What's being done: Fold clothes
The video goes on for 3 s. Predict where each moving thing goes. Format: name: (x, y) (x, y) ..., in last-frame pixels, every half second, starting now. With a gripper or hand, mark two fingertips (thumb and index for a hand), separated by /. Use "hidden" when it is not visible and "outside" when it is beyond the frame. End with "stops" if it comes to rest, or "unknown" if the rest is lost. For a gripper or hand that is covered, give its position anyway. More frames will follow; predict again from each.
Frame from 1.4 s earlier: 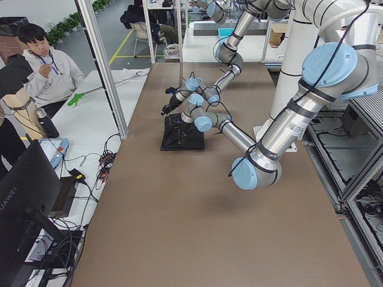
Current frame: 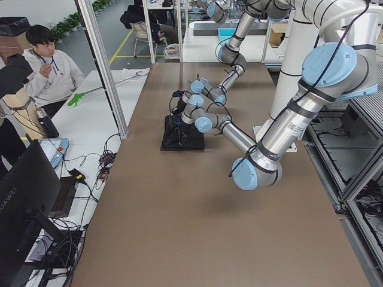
left gripper: (179, 145)/(181, 143) (179, 146)/(181, 144) (173, 156)/(176, 155) (168, 166)/(170, 166) (158, 196)/(161, 196) (148, 227)/(151, 228) (141, 251)/(144, 252)
right gripper: (171, 114)/(174, 115) (168, 115)/(170, 116) (170, 108)/(172, 108) (172, 101)/(174, 101) (176, 84)/(179, 85) (180, 66)/(183, 67) (183, 53)/(186, 53)
seated person's hand: (50, 65)/(51, 66) (51, 63)/(53, 65) (51, 63)/(53, 65) (50, 63)/(53, 65) (58, 75)/(60, 77) (67, 88)/(69, 90) (73, 97)/(75, 100)

